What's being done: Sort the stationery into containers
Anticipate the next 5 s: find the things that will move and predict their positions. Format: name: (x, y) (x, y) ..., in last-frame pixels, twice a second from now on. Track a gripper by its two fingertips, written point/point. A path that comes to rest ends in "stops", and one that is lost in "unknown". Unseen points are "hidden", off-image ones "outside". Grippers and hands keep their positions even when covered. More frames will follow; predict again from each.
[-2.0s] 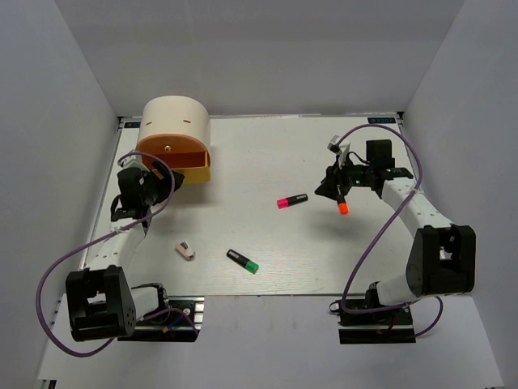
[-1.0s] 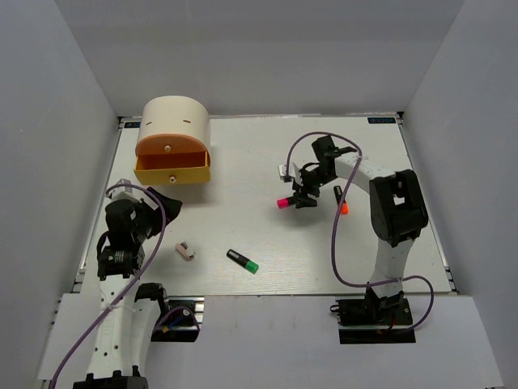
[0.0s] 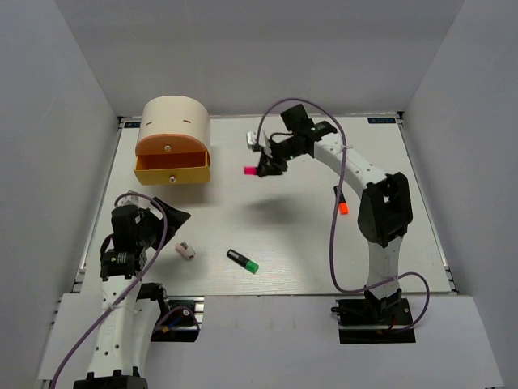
pink-capped black highlighter: (261, 170) (190, 145) (180, 149) (181, 148) (188, 165) stops
green-capped black highlighter: (243, 261) (243, 261) (243, 261) (243, 261) (243, 261) (243, 261) (243, 261) (243, 261) (244, 259) (246, 257) (248, 251)
robot's left gripper: (174, 231)/(188, 215) (175, 234)/(189, 217) (176, 235)/(189, 219) (179, 234)/(192, 218) (184, 230)/(197, 216) (193, 229)/(206, 219) (212, 236)/(228, 227) (237, 257)/(251, 249) (238, 263)/(250, 253) (243, 260)/(252, 253) (248, 252)/(254, 248)
robot's right gripper: (258, 176)/(257, 169) (185, 148)/(185, 140) (172, 150)/(173, 142) (176, 151)/(178, 142) (182, 162)/(185, 150) (242, 128)/(242, 128) (284, 168)/(291, 161) (322, 171)/(324, 170) (332, 182)/(335, 181) stops

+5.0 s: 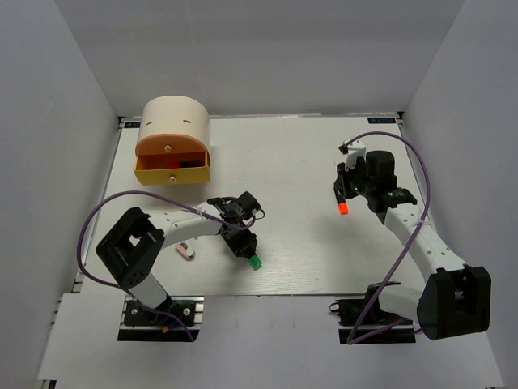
green-capped black highlighter: (248, 253) (230, 192) hidden (180, 160) (180, 158) hidden hidden hidden hidden hidden hidden
orange-capped black highlighter: (341, 200) (341, 200) (341, 200) (341, 200) (341, 200) (341, 200) (341, 200) (341, 200) (334, 191) (289, 155) (217, 151)
robot's left gripper: (247, 255)/(253, 250) (232, 195)/(237, 188) (192, 171)/(195, 164) (178, 161)/(179, 153) (178, 158)/(179, 151) (178, 163)/(180, 145) (183, 142)/(185, 138) (172, 210)/(188, 195) (172, 220)/(188, 206) (175, 223)/(190, 209) (175, 224)/(190, 209)
robot's right gripper: (336, 183)/(339, 182) (335, 183)/(338, 182) (334, 184)/(338, 183) (336, 187)/(340, 186) (338, 191)/(341, 189) (338, 191)/(342, 189) (330, 192)/(344, 188) (332, 201)/(347, 197) (336, 198)/(342, 196) (284, 144)/(286, 138) (212, 155)/(211, 148)

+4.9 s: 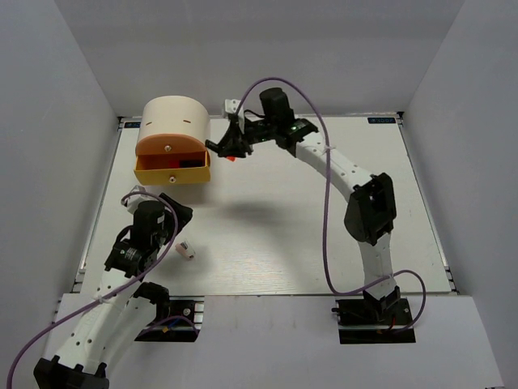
orange-capped black highlighter: (220, 151) (203, 151) (187, 151) (188, 160) stops
robot's left gripper: (175, 224)/(190, 209) (175, 226)/(189, 211) (174, 229)/(189, 214) (178, 227)/(193, 212) (192, 225)/(205, 211) (208, 210)/(223, 198) (208, 211)/(224, 196) (205, 206)/(222, 193) (204, 201)/(222, 188) (196, 183)/(212, 174) (178, 190)/(193, 183)
robot's right gripper: (218, 153)/(218, 146) (182, 150)/(182, 142) (182, 155)/(183, 146) (183, 154)/(184, 136) (237, 107)/(238, 106) (285, 115)/(286, 113) (292, 126)/(305, 106) (295, 138)/(310, 116) (300, 137)/(318, 116) (311, 154)/(313, 151) (316, 156)/(319, 154)

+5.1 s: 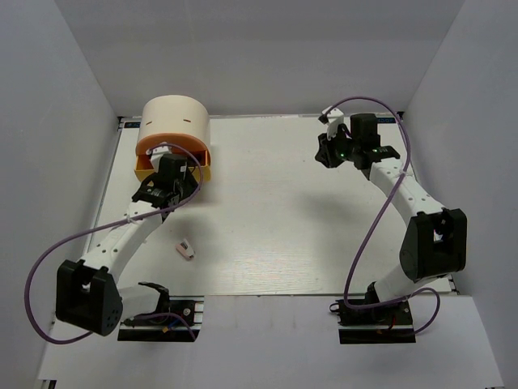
yellow drawer: (172, 166) (172, 165) (174, 162) (174, 158) stops
robot's left gripper: (177, 191)/(192, 183) (167, 184)/(182, 176) (163, 180)/(178, 171) (168, 177)/(181, 167) (167, 174)/(180, 163) (169, 176)/(181, 165) (176, 194)/(184, 183) (179, 195)/(182, 184) (177, 181)/(179, 171) (178, 178)/(179, 171) (180, 175)/(181, 171)
robot's right gripper: (316, 157)/(319, 155) (320, 159)/(323, 157) (321, 160)/(325, 157) (321, 161)/(325, 159) (322, 162)/(326, 159) (322, 164)/(326, 161) (321, 165)/(326, 161) (322, 172)/(326, 169) stops

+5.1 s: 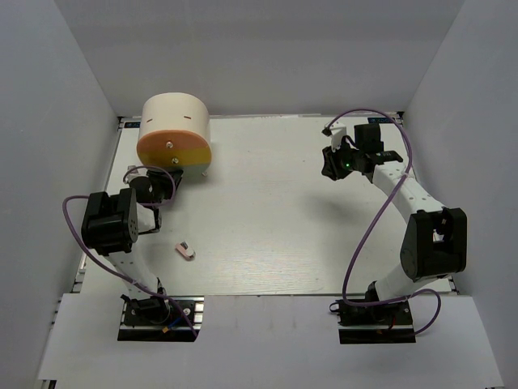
robot's left gripper: (180, 175)/(181, 171) (181, 183)/(182, 179) (179, 194)/(183, 182) (171, 194)/(182, 179) (157, 218)/(174, 201) (126, 220)/(144, 196) (124, 232)/(142, 208) (123, 233)/(143, 210) (122, 225)/(142, 203) (128, 225)/(146, 203) (130, 226)/(148, 204)
robot's right gripper: (323, 172)/(328, 169) (322, 172)/(327, 169) (319, 173)/(324, 169) (302, 180)/(309, 171) (242, 213)/(245, 201) (196, 244)/(202, 229) (177, 259)/(187, 239) (184, 254)/(189, 243) (193, 225)/(197, 217) (193, 166)/(197, 158) (187, 165)/(191, 156)

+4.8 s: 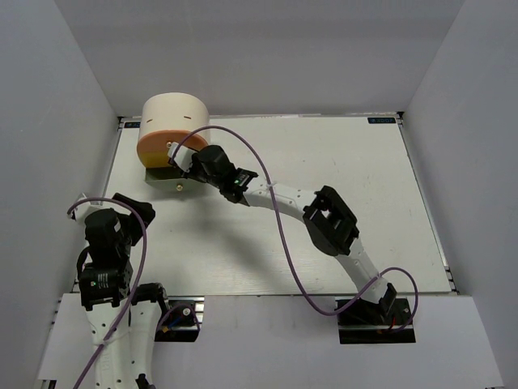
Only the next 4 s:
grey-green drawer: (177, 177) (177, 177) (177, 177) (177, 177) (177, 177) (177, 176) (177, 172) (177, 166) (177, 165)
robot's left gripper: (130, 226)/(147, 204) (131, 228)/(149, 205) (133, 227)/(151, 206) (162, 231)/(178, 213) (183, 230)/(189, 219) (184, 196)/(186, 187) (183, 188)/(185, 179) (182, 177)/(183, 169) (185, 205)/(188, 188)
robot's right gripper: (189, 166)/(193, 157) (189, 174)/(193, 166) (188, 175)/(196, 161) (198, 153)/(198, 153) (256, 160)/(256, 160) (282, 159)/(282, 159) (290, 157)/(290, 157) (291, 156)/(291, 156) (286, 165)/(299, 155)

